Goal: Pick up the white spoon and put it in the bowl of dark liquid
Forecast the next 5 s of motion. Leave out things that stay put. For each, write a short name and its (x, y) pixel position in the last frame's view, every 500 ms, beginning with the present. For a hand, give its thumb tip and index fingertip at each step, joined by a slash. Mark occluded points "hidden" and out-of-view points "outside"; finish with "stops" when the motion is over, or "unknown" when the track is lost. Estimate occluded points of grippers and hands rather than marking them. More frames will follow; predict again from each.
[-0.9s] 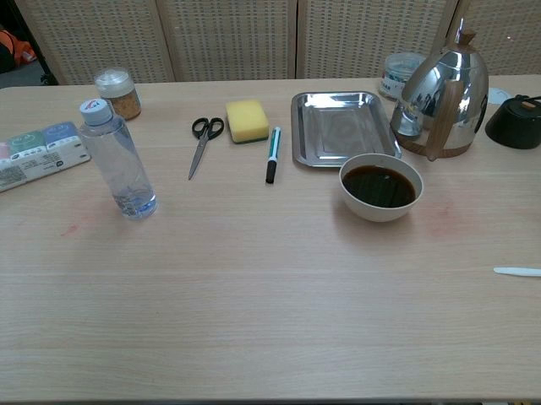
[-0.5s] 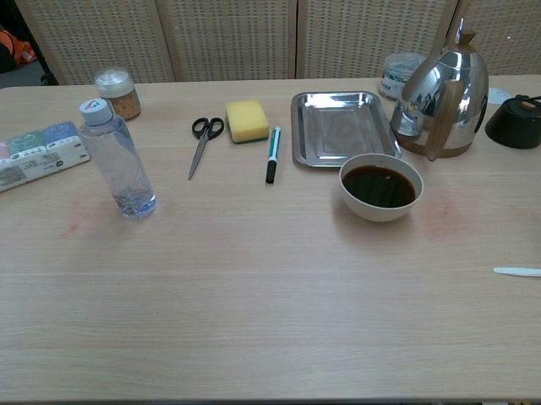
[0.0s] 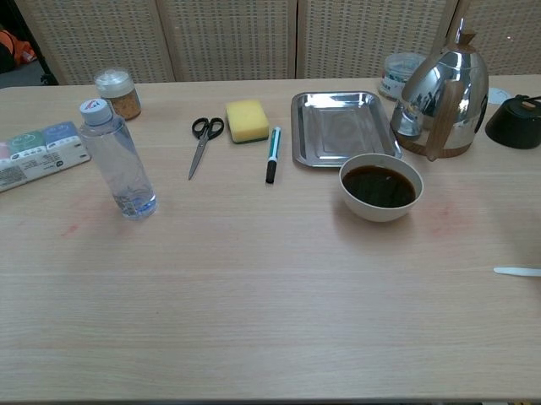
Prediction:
white plastic spoon: (539, 273) (539, 273) (539, 273) (539, 273) (539, 273) (539, 273) (539, 268) (539, 264) (539, 225) (493, 149) (414, 111)
five-fingered robot hand: outside (539, 259)/(527, 227) (533, 277)/(513, 248) (525, 271)/(511, 254) (524, 273)/(510, 257) (523, 276)/(510, 260) (520, 277)/(510, 266) (520, 272)/(511, 261) (517, 232)/(511, 220) (471, 144)/(466, 130) (394, 96)/(390, 83)

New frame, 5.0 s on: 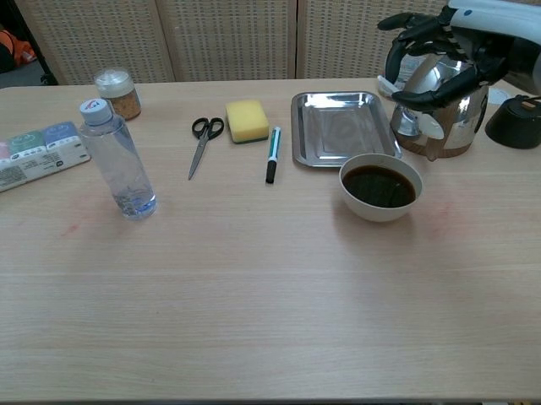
white plastic spoon: (414, 111) (369, 133) (351, 157) (350, 168) (356, 159) (384, 157) (371, 177) (369, 158) (374, 169) (372, 160) (379, 162)
five-fingered robot hand: (394, 96)/(390, 83) (346, 115)/(344, 103) (328, 139)/(326, 130) (328, 152)/(326, 143) (336, 144)/(336, 136) (369, 142)/(367, 132) (353, 164)/(352, 154) (354, 147)/(353, 138) (360, 156)/(358, 147) (360, 146)/(359, 138) (373, 148)/(371, 138)

